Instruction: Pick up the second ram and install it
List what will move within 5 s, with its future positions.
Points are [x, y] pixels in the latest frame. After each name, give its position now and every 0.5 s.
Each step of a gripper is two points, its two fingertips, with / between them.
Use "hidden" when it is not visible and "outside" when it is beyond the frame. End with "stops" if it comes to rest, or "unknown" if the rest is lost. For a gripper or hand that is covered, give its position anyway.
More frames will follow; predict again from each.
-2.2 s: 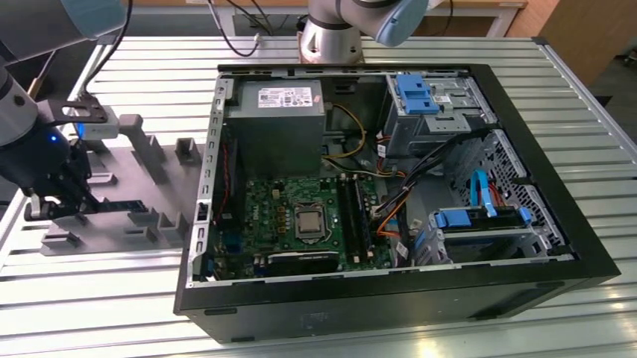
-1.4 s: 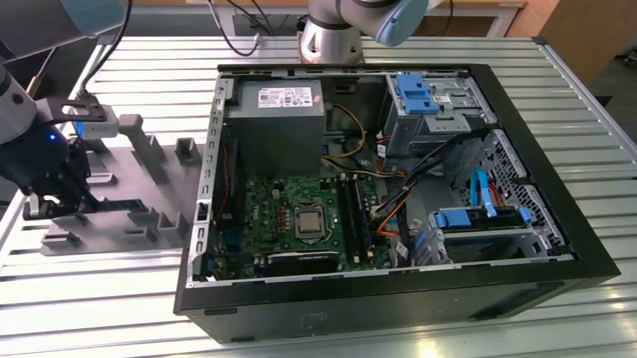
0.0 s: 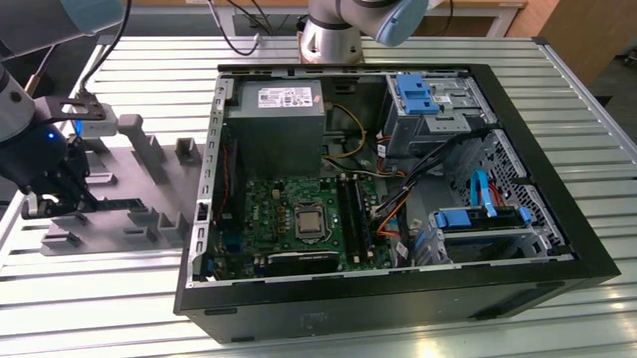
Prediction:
RAM stick: [93, 206] [89, 203] [87, 202] [86, 201] [86, 200] [85, 200] [85, 199] [85, 199] [83, 197] stops
gripper: [91, 216]/[90, 218] [89, 214]/[88, 216] [87, 212]/[86, 214] [86, 211]/[85, 213] [85, 210]/[84, 213] [85, 210]/[84, 213] [85, 210]/[84, 213] [84, 209]/[83, 211] [82, 207]/[81, 210] stops

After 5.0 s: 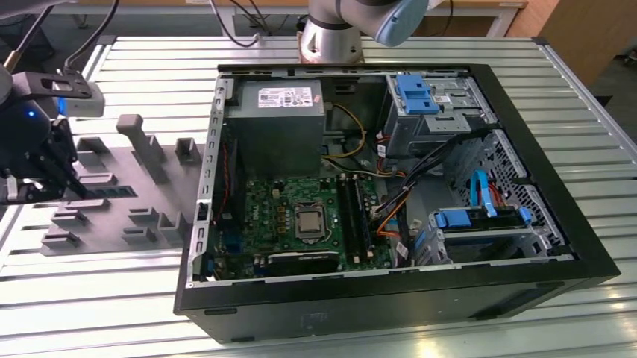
RAM stick: [80, 194] [79, 193] [78, 192] [77, 191] [77, 190] [73, 186] [69, 182] [64, 178] [56, 172] [46, 163] [36, 153]
gripper: [79, 205]/[79, 208] [79, 204]/[78, 207] [78, 204]/[78, 206] [78, 203]/[77, 206] [77, 202]/[76, 204] [73, 198]/[72, 201] [69, 194]/[68, 197] [64, 190]/[63, 193] [57, 184]/[56, 186] [48, 175]/[47, 178] [38, 167]/[37, 170]

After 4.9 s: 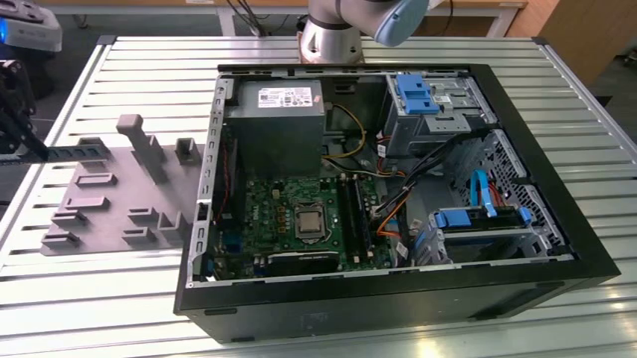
RAM stick: [38, 155] [30, 146] [26, 140] [27, 140] [29, 140] [30, 139] [32, 139] [34, 139] [36, 139] stops
gripper: [41, 169]/[39, 172] [31, 160]/[29, 163] [27, 156]/[25, 159] [27, 156]/[25, 159] [28, 156]/[26, 159] [32, 155]/[31, 158] [35, 155]/[34, 158] [38, 155]/[37, 158] [39, 155]/[37, 158] [40, 155]/[39, 158] [45, 155]/[44, 158]

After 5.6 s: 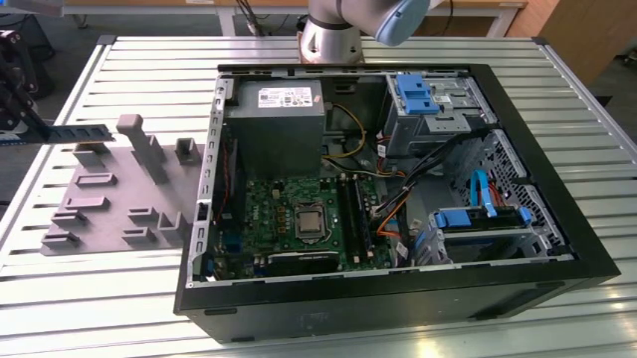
RAM stick: [40, 134] [34, 128] [28, 121] [22, 115] [22, 113] [25, 113] [33, 113] [42, 113] [49, 113] [57, 113] [64, 113]
gripper: [41, 150]/[40, 153] [34, 143]/[33, 146] [26, 135]/[24, 138] [24, 133]/[22, 136] [24, 133]/[22, 136] [28, 132]/[27, 135] [37, 132]/[35, 135] [45, 132]/[44, 135] [51, 132]/[50, 135] [57, 131]/[56, 134] [66, 131]/[64, 134]

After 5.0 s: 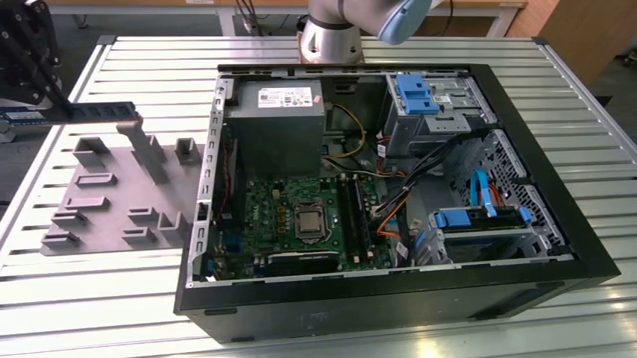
RAM stick: [64, 113] [73, 113] [81, 112] [89, 112] [97, 112] [105, 112] [115, 112] [126, 111] [142, 111] [157, 110] [168, 110]
gripper: [66, 131]/[64, 134] [72, 131]/[71, 134] [80, 130]/[79, 133] [88, 130]/[87, 133] [95, 130]/[94, 133] [103, 130]/[102, 133] [112, 129]/[111, 132] [124, 129]/[123, 132] [138, 128]/[137, 131] [155, 128]/[154, 131] [167, 127]/[166, 130]

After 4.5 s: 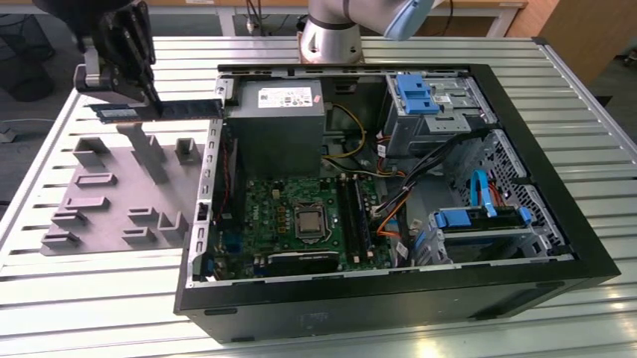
RAM stick: [157, 110] [168, 110] [178, 110] [189, 110] [199, 109] [203, 109] [206, 109] [209, 109] [211, 109] [221, 109] [234, 108]
gripper: [155, 128]/[154, 131] [167, 127]/[166, 130] [177, 127]/[177, 130] [187, 126]/[187, 129] [194, 126]/[194, 129] [196, 126]/[196, 129] [196, 126]/[196, 129] [199, 126]/[198, 129] [205, 126]/[204, 128] [214, 125]/[214, 128] [230, 125]/[229, 127]

